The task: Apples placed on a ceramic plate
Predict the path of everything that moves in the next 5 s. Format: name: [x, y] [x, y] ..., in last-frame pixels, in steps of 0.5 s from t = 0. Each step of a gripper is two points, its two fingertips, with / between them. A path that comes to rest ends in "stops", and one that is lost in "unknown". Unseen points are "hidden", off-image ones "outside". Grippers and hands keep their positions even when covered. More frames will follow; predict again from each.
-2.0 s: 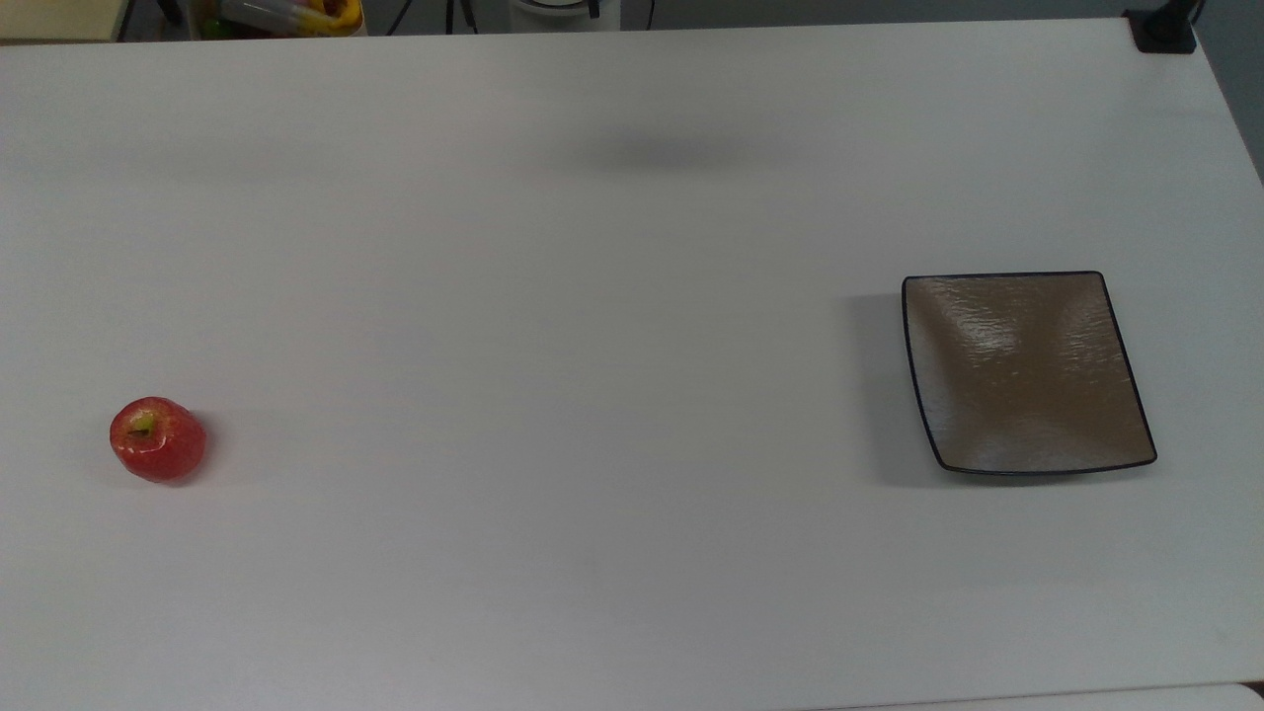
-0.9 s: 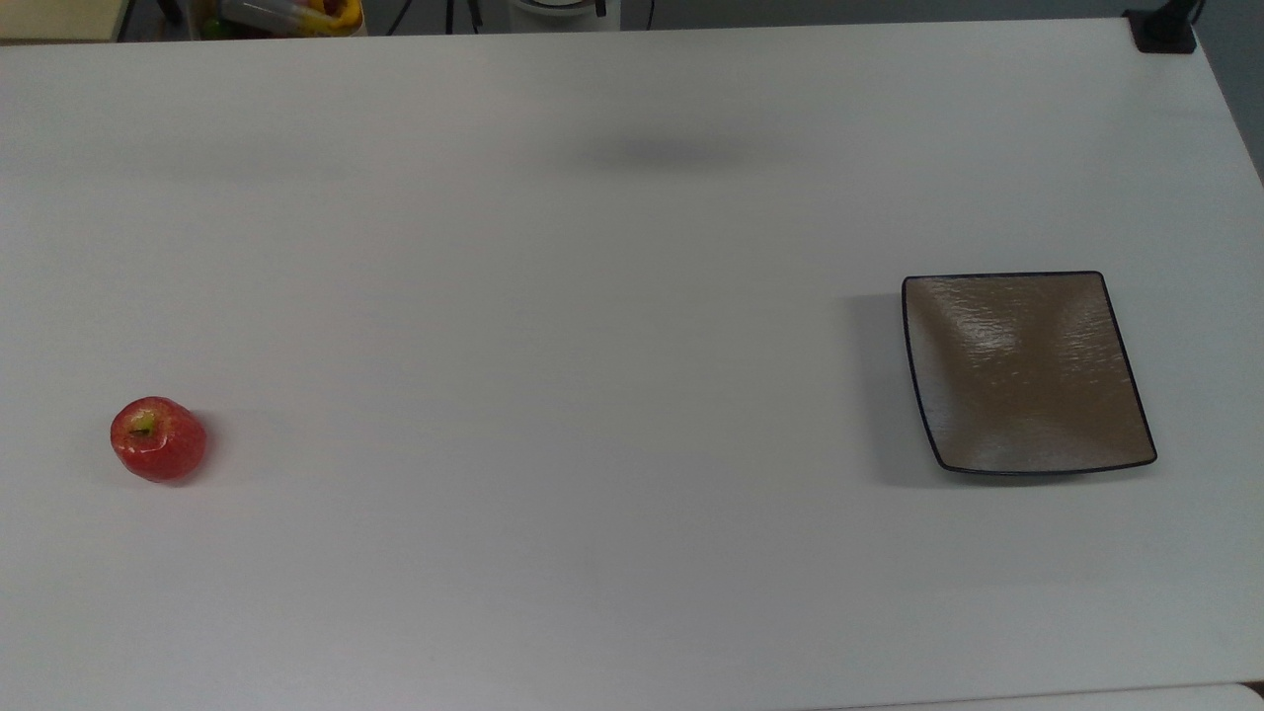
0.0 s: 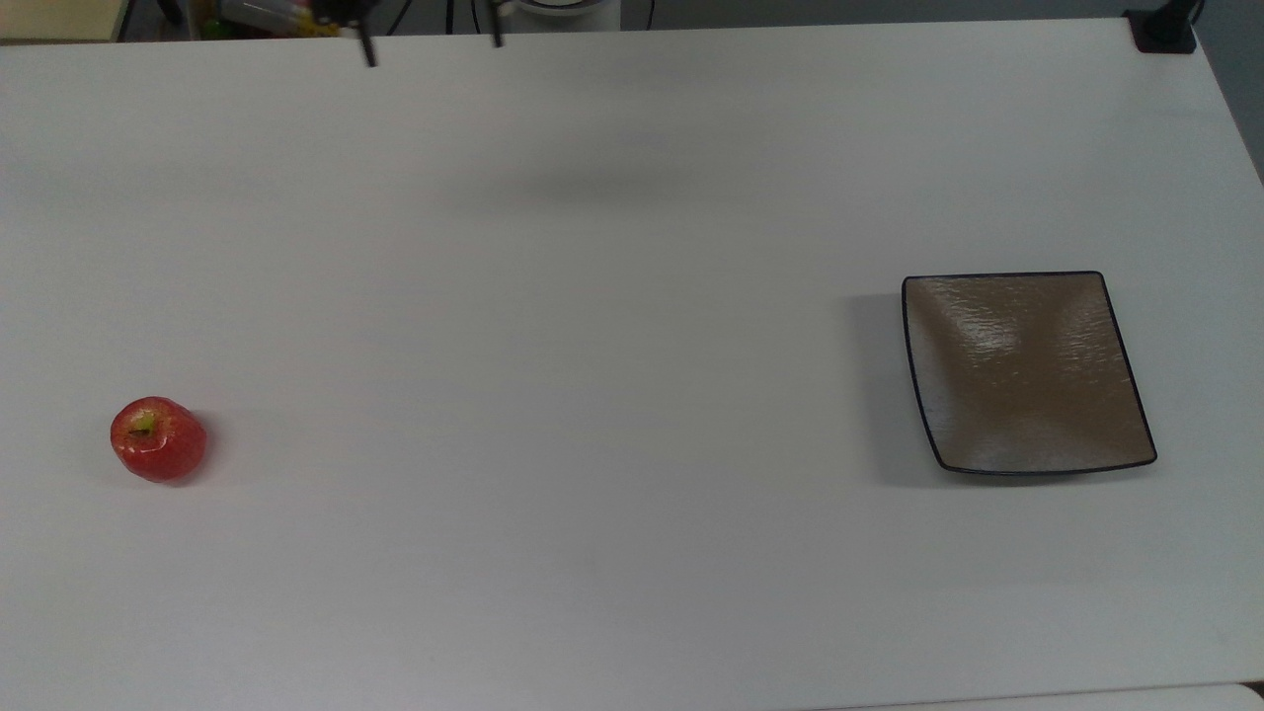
red apple: [158, 438] [158, 438] [158, 438] [158, 438] [158, 438] [161, 438] [160, 439] [160, 440] [134, 402] [223, 261] [396, 145]
gripper: [372, 60]/[486, 43] [143, 159]/[266, 157] [101, 285]/[215, 290] [107, 376]/[209, 392] [112, 422]/[211, 439] [98, 424]/[196, 441] [107, 429]/[204, 444] [121, 438]/[198, 448] [85, 407]/[170, 419] [161, 268]/[254, 273] [346, 147]/[438, 140]

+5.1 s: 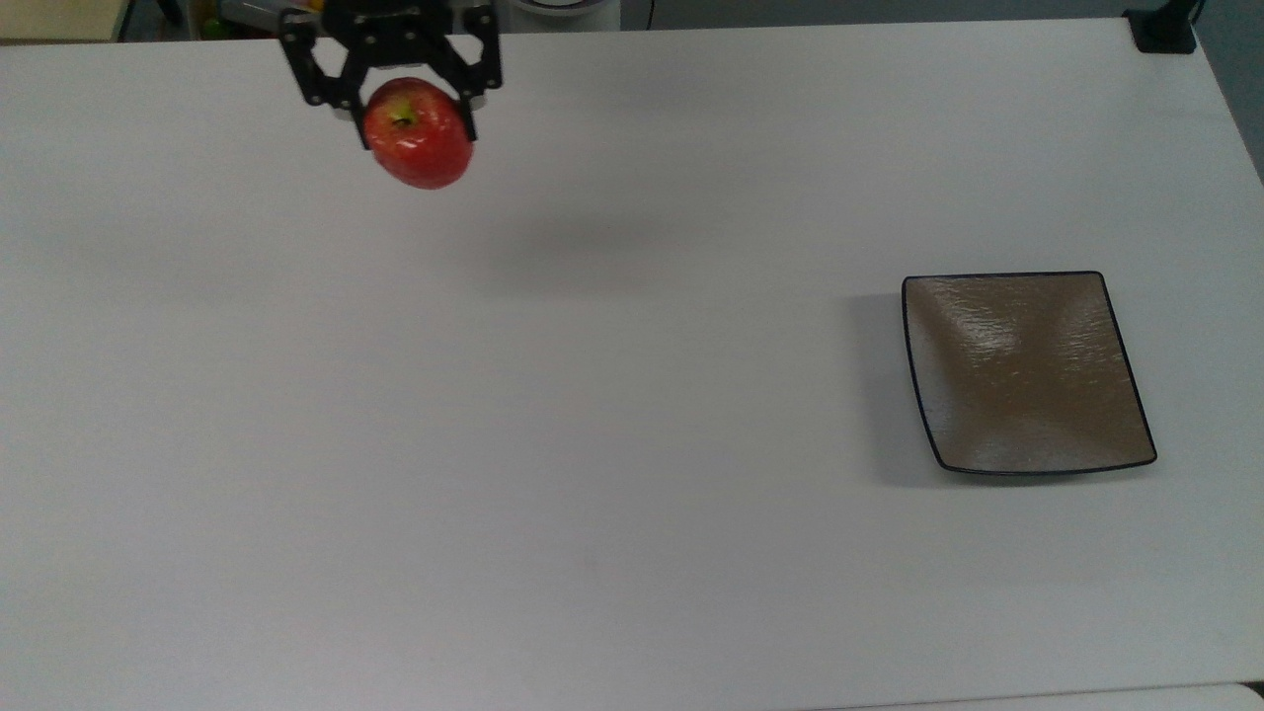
red apple: [419, 132] [640, 139] [852, 203] [974, 287] [1011, 343] [1029, 368] stops
gripper: [374, 144]/[465, 136] [592, 137]/[679, 124] [823, 221]/[905, 202] [944, 298]/[1011, 273] [982, 371]/[1039, 347] [999, 386]/[1054, 360] [993, 387]/[1062, 353] [1011, 284]/[1098, 258] [826, 53]/[940, 51] outside outside

